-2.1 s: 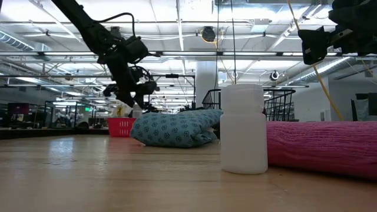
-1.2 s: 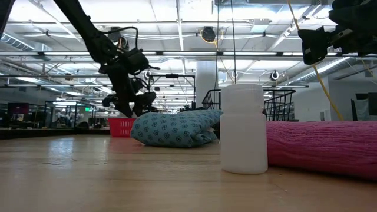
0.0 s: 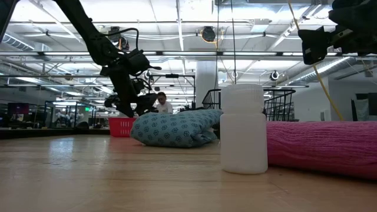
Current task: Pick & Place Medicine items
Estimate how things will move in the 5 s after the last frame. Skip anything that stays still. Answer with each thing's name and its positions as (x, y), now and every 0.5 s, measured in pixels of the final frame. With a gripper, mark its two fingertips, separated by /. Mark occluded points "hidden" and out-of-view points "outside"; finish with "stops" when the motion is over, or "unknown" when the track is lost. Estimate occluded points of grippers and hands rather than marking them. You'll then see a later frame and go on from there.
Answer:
robot's left gripper: (135, 119)/(144, 119) (134, 118)/(146, 118) (140, 111)/(151, 111) (139, 83)/(150, 82) (142, 76)/(152, 73) (157, 62)/(163, 55) (153, 34)/(153, 23) (139, 11)/outside outside (125, 40)/(93, 32) (173, 95)/(158, 125)

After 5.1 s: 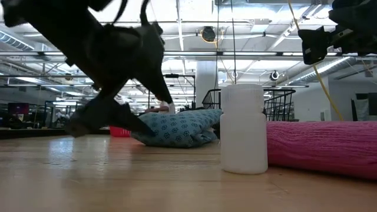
blue patterned folded cloth: (176, 128) (180, 125) (185, 122) (176, 117) (155, 88) (149, 54) (147, 53) (143, 51) (137, 50) (133, 51) (141, 55)
robot's left gripper: (173, 103)/(158, 134) (175, 121)/(165, 145) (171, 141)/(163, 153) (162, 147)/(159, 152) (144, 54)/(141, 49) (131, 10)/outside (131, 10)/outside (130, 9)/outside (130, 9)/outside (117, 1)/outside (130, 17)/(128, 6)
robot's right gripper: (325, 20)/(299, 37) (325, 20)/(299, 37) (325, 20)/(299, 37) (325, 20)/(299, 37) (325, 19)/(299, 37) outside/(300, 6) outside outside/(287, 2) (211, 1)/(207, 18) outside/(158, 14) (158, 2)/(150, 31)

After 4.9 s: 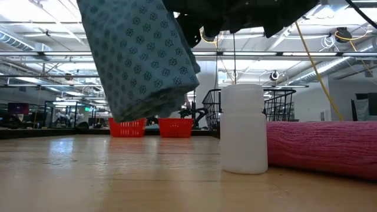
blue patterned folded cloth: (138, 54) (153, 56) (158, 55) (175, 49) (196, 67) (218, 91) (233, 103) (237, 96) (243, 101) (250, 108) (251, 108)
black wire basket: (249, 113) (249, 113) (249, 113) (249, 113) (248, 113) (246, 113) (246, 113) (248, 113) (252, 113) (260, 113) (260, 113)
robot's left gripper: (128, 14)/(125, 2) (138, 27)/(137, 17) (147, 25)/(146, 16) outside outside outside outside outside (123, 3)/outside (121, 7)/outside (120, 11)/(117, 1)
robot's right gripper: (158, 4)/(149, 30) outside/(149, 24) (150, 25)/(155, 34) (161, 27)/(162, 28) (209, 42)/(210, 42) (225, 90)/(227, 88) (224, 108)/(227, 102) (223, 93)/(228, 86) (229, 98)/(230, 92) (237, 110)/(235, 105) (239, 114)/(236, 103)

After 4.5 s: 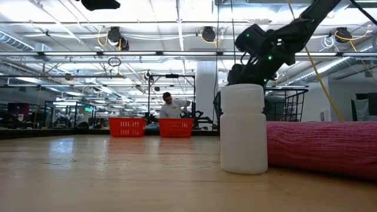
robot's left gripper: (121, 7)/outside (120, 11)/(117, 1) (118, 15)/(116, 6) (118, 15)/(115, 6) (118, 16)/(115, 6) (117, 17)/(115, 7) (117, 17)/(115, 6) (116, 18)/(110, 0) (101, 16)/outside stops
robot's right gripper: (237, 110)/(235, 105) (239, 114)/(236, 103) (233, 111)/(234, 101) (232, 112)/(236, 103) (230, 99)/(235, 90) (222, 82)/(228, 80) (243, 31)/(246, 35) (265, 1)/(262, 11) outside outside (368, 59)/(338, 65)

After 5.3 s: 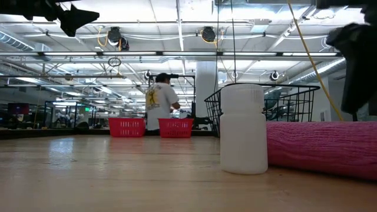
black rolled bandage: hidden (341, 133) (327, 97) (285, 27) (240, 31) (194, 35) (189, 27) (186, 18) (179, 9) (175, 2) (176, 1)
robot's left gripper: (101, 16)/outside (101, 16)/outside (101, 16)/outside (102, 13)/outside (103, 12)/outside (127, 31)/(128, 15) (168, 25)/(170, 7) (189, 19)/(193, 0) (189, 6)/(190, 3) outside outside
robot's right gripper: (375, 120)/(345, 112) (357, 150)/(338, 135) (363, 134)/(355, 131) (268, 8)/(267, 12) (199, 3)/(199, 7) (185, 41)/(187, 43) (183, 36)/(184, 38) (180, 23)/(181, 25) (180, 26)/(182, 30) (187, 34)/(192, 41) outside/(189, 7)

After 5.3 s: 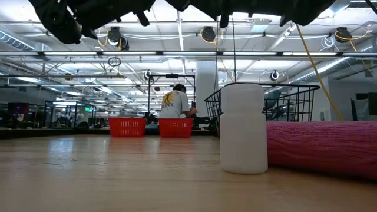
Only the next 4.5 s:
black rolled bandage: (178, 1) (189, 0) (196, 8) (196, 29) (197, 34) (197, 35) (196, 29) (196, 25) (197, 19) (199, 17)
robot's left gripper: outside outside outside (174, 22)/(176, 10) (202, 14)/(200, 1) (202, 28)/(202, 18) (198, 33)/(197, 20) (198, 19)/outside (198, 33)/(198, 18) (197, 28)/(197, 25)
robot's right gripper: outside/(189, 3) outside/(188, 4) (191, 9)/(192, 11) (205, 39)/(205, 40) (206, 40)/(206, 41) (207, 41)/(207, 42) (208, 37)/(207, 38) (206, 34)/(206, 35) (205, 24)/(205, 25) (206, 29)/(206, 33)

